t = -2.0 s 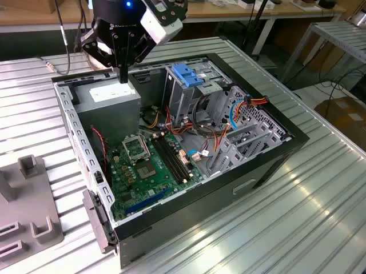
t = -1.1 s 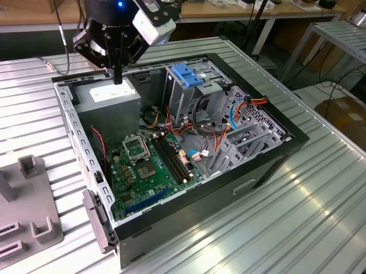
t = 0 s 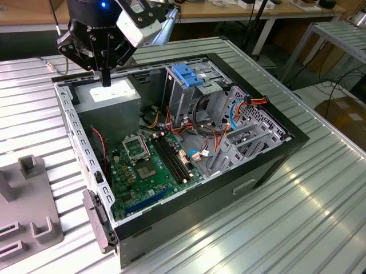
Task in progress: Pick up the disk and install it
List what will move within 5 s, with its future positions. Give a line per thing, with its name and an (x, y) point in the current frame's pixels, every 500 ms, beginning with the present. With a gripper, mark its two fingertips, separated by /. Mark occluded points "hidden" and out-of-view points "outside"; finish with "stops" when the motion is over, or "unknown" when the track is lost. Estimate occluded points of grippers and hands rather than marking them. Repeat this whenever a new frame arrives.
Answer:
gripper: (107, 85)/(106, 85) (104, 86)/(103, 86) (100, 87)/(100, 87) (96, 88)/(96, 88) (91, 89)/(91, 89) (83, 90)/(83, 90) (76, 92)/(76, 92) (70, 93)/(70, 93) (64, 95)/(64, 95) (57, 96)/(57, 96) (48, 98)/(48, 98)

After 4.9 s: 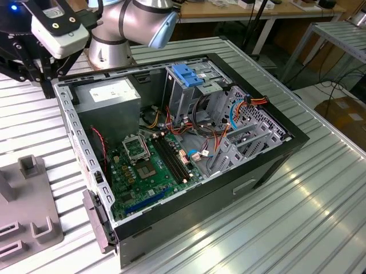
gripper: (50, 98)/(50, 98) (39, 100)/(39, 100) (25, 103)/(25, 103) (14, 105)/(14, 105) outside outside outside outside outside outside outside

